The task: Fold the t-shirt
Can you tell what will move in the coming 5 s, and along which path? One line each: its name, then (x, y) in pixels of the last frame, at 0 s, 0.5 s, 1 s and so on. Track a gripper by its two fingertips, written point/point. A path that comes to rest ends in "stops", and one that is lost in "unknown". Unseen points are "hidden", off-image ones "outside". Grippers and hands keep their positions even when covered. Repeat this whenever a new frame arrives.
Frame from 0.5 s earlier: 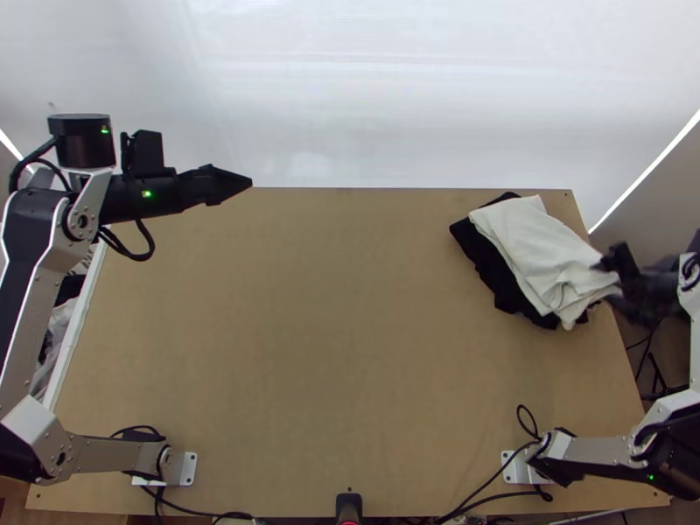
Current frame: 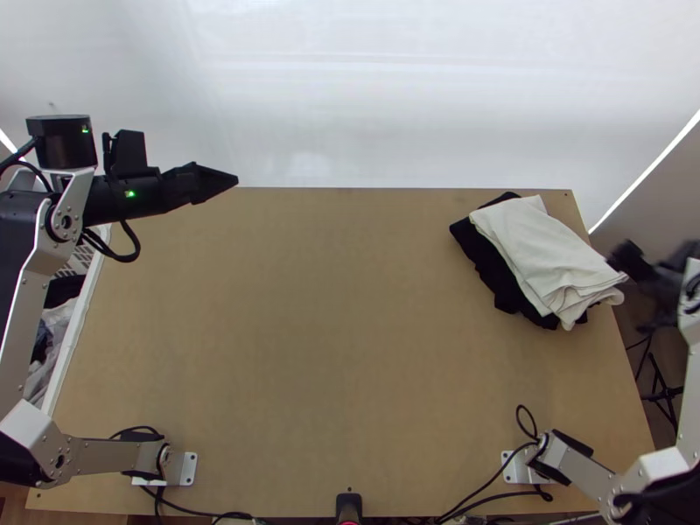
robot's left gripper: (217, 190)/(242, 181) (200, 191)/(226, 182) (192, 182)/(217, 172) (188, 182)/(212, 170) (174, 188)/(199, 177) (159, 203)/(186, 193) (143, 218)/(174, 211) (90, 226)/(128, 218) (83, 278)/(126, 269) (83, 318)/(128, 307) (106, 330)/(146, 318)
robot's right gripper: (611, 256)/(646, 287) (570, 241)/(613, 256) (587, 277)/(626, 296) (568, 206)/(610, 224) (499, 215)/(535, 227) (526, 201)/(565, 216) (519, 262)/(555, 276) (551, 209)/(599, 223) (579, 273)/(630, 283) (541, 303)/(585, 310) (528, 316)/(571, 324)

